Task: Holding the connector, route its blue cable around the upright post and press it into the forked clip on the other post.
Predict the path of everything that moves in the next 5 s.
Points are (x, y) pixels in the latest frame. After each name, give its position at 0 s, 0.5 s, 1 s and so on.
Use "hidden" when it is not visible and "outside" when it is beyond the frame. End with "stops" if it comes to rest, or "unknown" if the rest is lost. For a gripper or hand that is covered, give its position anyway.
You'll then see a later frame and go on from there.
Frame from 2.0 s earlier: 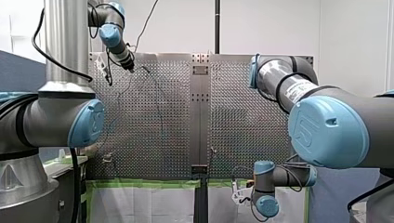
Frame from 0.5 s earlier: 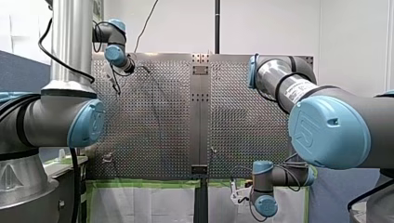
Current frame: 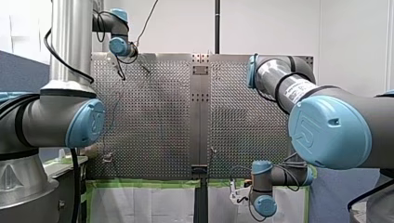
robot's left gripper: (131, 52) (135, 57) (134, 63) (133, 68) (135, 73) (136, 77) (134, 77) (133, 77) (134, 74) (135, 74) (135, 71)

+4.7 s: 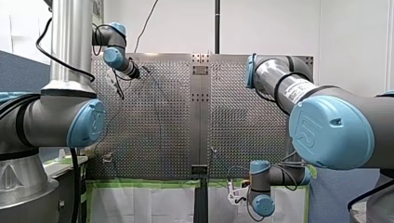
robot's left gripper: (136, 75) (134, 70) (129, 54) (131, 34) (141, 50) (141, 55) (136, 57) (129, 58) (127, 56) (132, 65) (136, 79)

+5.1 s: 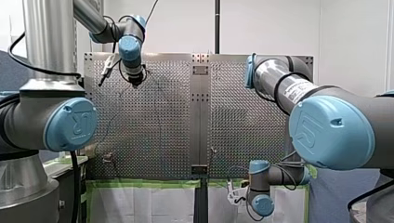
robot's left gripper: (137, 83) (152, 92) (156, 86) (156, 89) (154, 79) (152, 74) (153, 77) (153, 77) (152, 76) (151, 81) (151, 86)

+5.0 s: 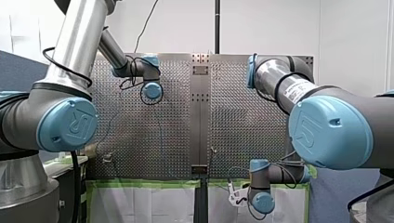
robot's left gripper: (151, 86) (152, 97) (151, 104) (150, 111) (152, 115) (154, 124) (158, 133) (160, 142) (165, 150) (165, 152) (161, 162)

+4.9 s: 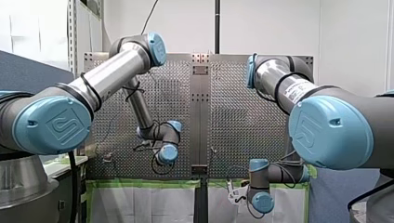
robot's left gripper: (162, 161) (161, 169) (166, 172) (170, 178) (179, 179) (191, 177) (194, 173) stops
robot's right gripper: (247, 186) (247, 186) (246, 186) (246, 186) (246, 186) (246, 185) (243, 184) (239, 181) (235, 181) (236, 181) (236, 176)

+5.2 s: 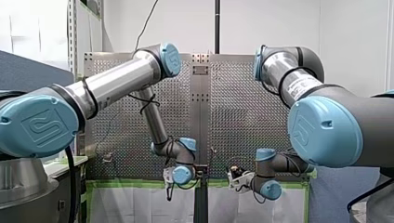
robot's left gripper: (193, 171) (195, 166) (193, 165) (194, 164) (195, 163) (195, 163) (198, 160) (200, 158) (201, 157) (200, 157) (202, 153)
robot's right gripper: (237, 172) (238, 173) (239, 165) (240, 165) (239, 165) (239, 165) (241, 165) (245, 164) (247, 157) (248, 153) (254, 152)

